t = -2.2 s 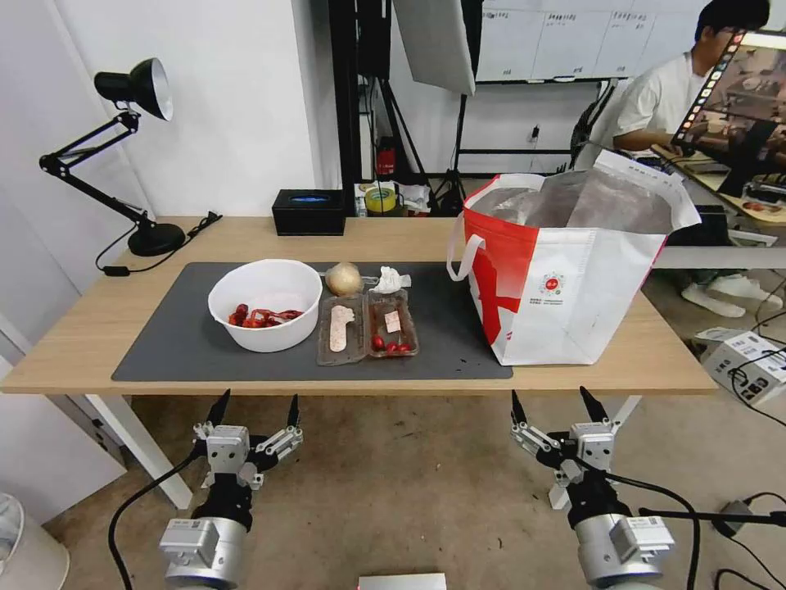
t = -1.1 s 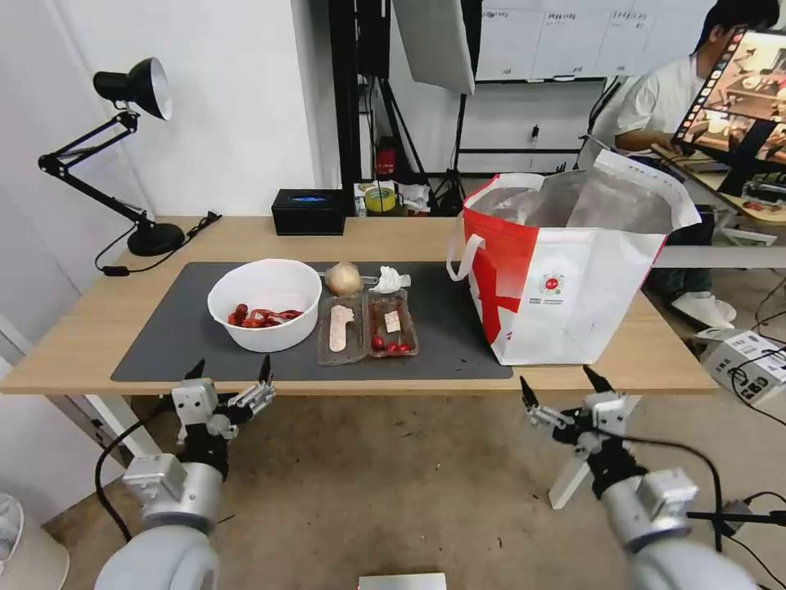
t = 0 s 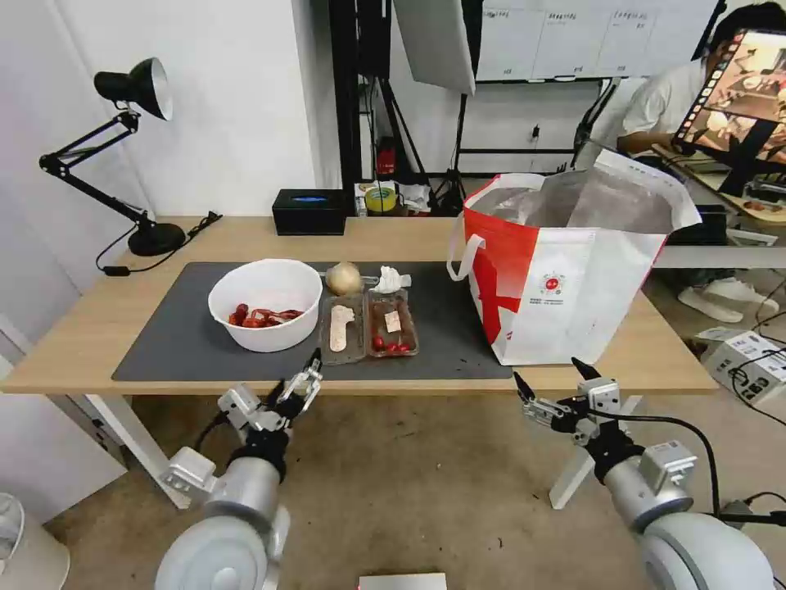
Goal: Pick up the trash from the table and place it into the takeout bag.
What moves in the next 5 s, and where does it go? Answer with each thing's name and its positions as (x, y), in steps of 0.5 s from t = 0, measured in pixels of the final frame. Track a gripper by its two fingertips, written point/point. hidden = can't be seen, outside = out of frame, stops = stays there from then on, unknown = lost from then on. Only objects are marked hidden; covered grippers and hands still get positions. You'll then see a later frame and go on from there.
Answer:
clear plastic clamshell box: (368, 326) (368, 326) (368, 326) (368, 326) (368, 326) (368, 326) (368, 325) (368, 322) (378, 318) (388, 318) (392, 320)
robot's left gripper: (282, 382)/(317, 351) (299, 385)/(320, 346) (342, 375)/(360, 336) (361, 366)/(380, 329) (362, 365)/(381, 328) (364, 366)/(383, 328) (364, 364)/(382, 326) (360, 357)/(378, 320) (360, 349)/(377, 312) (364, 334)/(382, 298) (386, 320)/(411, 289)
robot's right gripper: (574, 362)/(517, 376) (549, 363)/(495, 378) (550, 366)/(496, 381) (557, 371)/(502, 384) (557, 372)/(502, 385) (556, 375)/(502, 387) (553, 378)/(500, 390) (553, 382)/(499, 393) (547, 386)/(494, 397) (550, 388)/(496, 399) (560, 389)/(504, 400)

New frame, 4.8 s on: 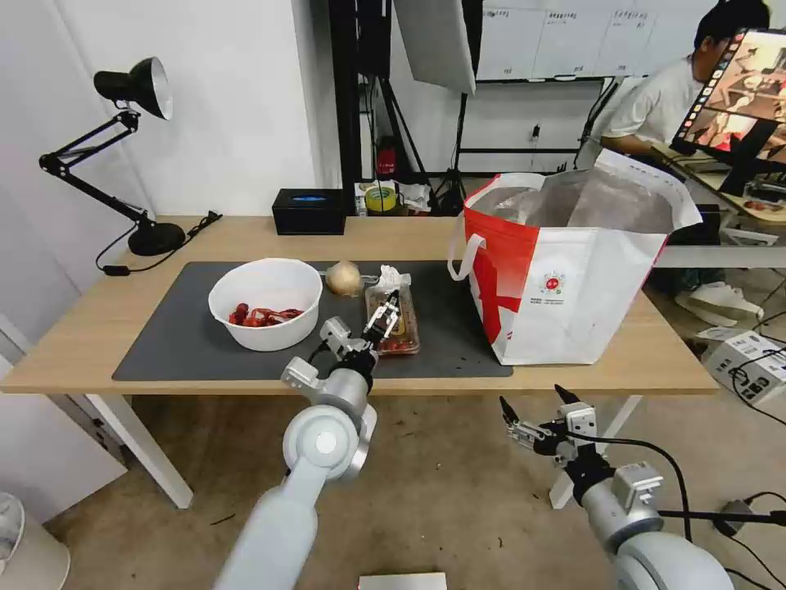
robot's left gripper: (376, 324)/(399, 291) (378, 301)/(420, 289) (404, 302)/(436, 317) (396, 313)/(405, 318) (398, 326)/(398, 326) stops
robot's right gripper: (558, 389)/(503, 400) (560, 386)/(505, 398) (560, 361)/(510, 359) (542, 325)/(508, 311) (480, 320)/(452, 300) (456, 312)/(424, 292) (431, 310)/(396, 292) (420, 312)/(383, 297) (415, 321)/(378, 307) (411, 321)/(375, 307) (404, 321)/(369, 306)

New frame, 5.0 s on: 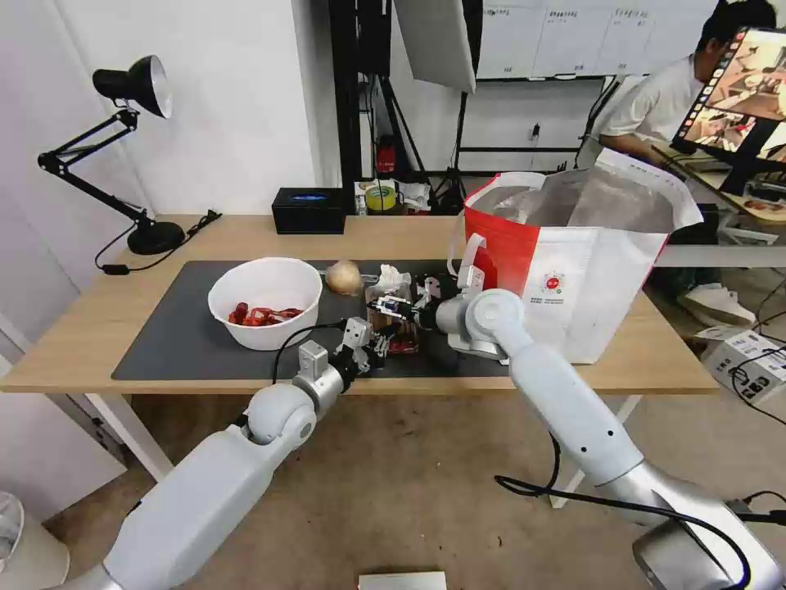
clear plastic clamshell box: (392, 321) (391, 321) (391, 321) (390, 319) (380, 303) (399, 225) (533, 119) (587, 138) (564, 179) hidden hidden
robot's left gripper: (400, 324)/(400, 324) (401, 324)/(401, 324) (398, 324)/(399, 324) (371, 322)/(371, 322) (324, 354)/(325, 355) (286, 360)/(310, 368) (278, 368)/(323, 385) (291, 366)/(337, 385) (286, 363)/(333, 381) (289, 363)/(336, 382) (282, 356)/(330, 372)
robot's right gripper: (404, 321)/(369, 306) (399, 321)/(382, 314) (395, 319)/(395, 319) (396, 314)/(396, 314) (379, 300)/(378, 300) (389, 204)/(389, 204) (535, 114)/(535, 114) (593, 138)/(593, 138) (575, 174)/(572, 173) (581, 192)/(556, 181) (566, 161)/(515, 155)

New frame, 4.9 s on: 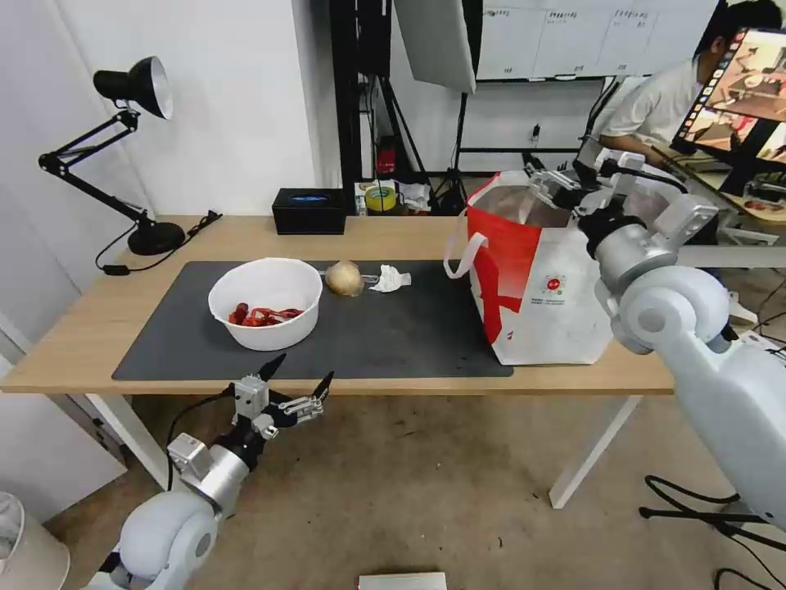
robot's left gripper: (285, 357)/(333, 373) (259, 354)/(308, 368) (219, 369)/(272, 377) (199, 391)/(253, 394) (198, 398)/(252, 400) (199, 400)/(253, 403) (200, 395)/(255, 398) (196, 396)/(251, 398) (204, 394)/(259, 398) stops
robot's right gripper: (574, 165)/(525, 156) (528, 210)/(474, 226) (529, 301)/(475, 316) (544, 367)/(491, 370) (534, 395)/(481, 398) (527, 395)/(474, 399) (472, 352)/(423, 370) (423, 311)/(377, 328) (429, 275)/(383, 284) (430, 261)/(386, 267) (423, 261)/(380, 266)

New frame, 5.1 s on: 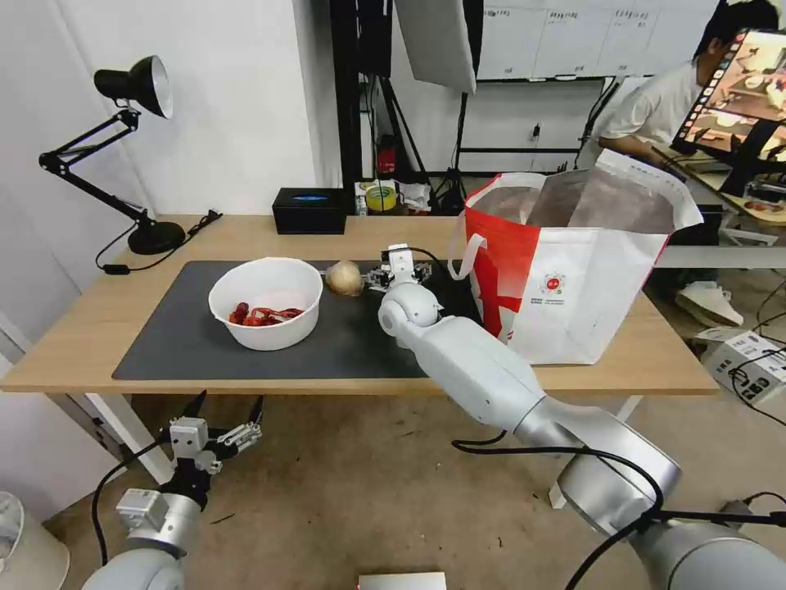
crumpled white tissue: (389, 280) (389, 280) (389, 280) (389, 280) (389, 276) (387, 268) (386, 260) (393, 250) (405, 237) (443, 225) (496, 213)
robot's left gripper: (207, 393)/(262, 397) (208, 390)/(263, 394) (210, 388)/(265, 392) (210, 387)/(265, 391) (214, 387)/(269, 391) (216, 387)/(270, 392) (217, 386)/(272, 391) (216, 385)/(271, 390) (215, 390)/(271, 394) (225, 389)/(280, 395) (238, 382)/(293, 390)
robot's right gripper: (420, 263)/(378, 269) (414, 268)/(375, 277) (411, 275)/(372, 287) (409, 277)/(375, 287) (402, 282)/(389, 286) (400, 281)/(400, 281) (398, 269)/(397, 269) (394, 267)/(393, 267) (399, 260)/(399, 260) (482, 204)/(482, 204) (562, 181)/(562, 181)

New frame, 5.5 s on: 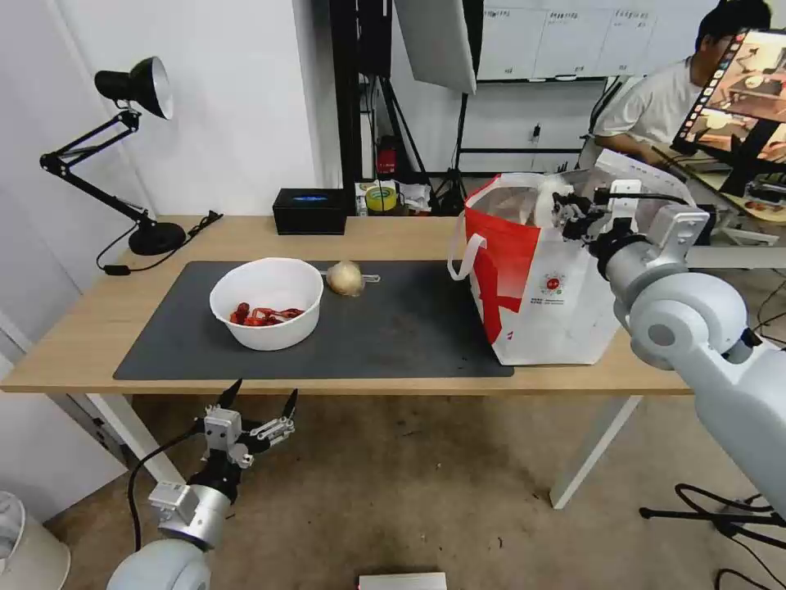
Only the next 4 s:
robot's left gripper: (242, 382)/(296, 391) (237, 380)/(292, 388) (233, 381)/(288, 388) (232, 383)/(287, 389) (232, 388)/(287, 394) (231, 390)/(286, 396) (227, 390)/(282, 395) (224, 391)/(279, 396) (221, 392)/(276, 397)
robot's right gripper: (570, 197)/(555, 197) (567, 195)/(520, 196) (540, 227)/(482, 239) (549, 329)/(492, 337) (552, 398)/(495, 400) (542, 403)/(486, 407) (500, 350)/(447, 363) (454, 302)/(407, 317) (416, 258)/(372, 271)

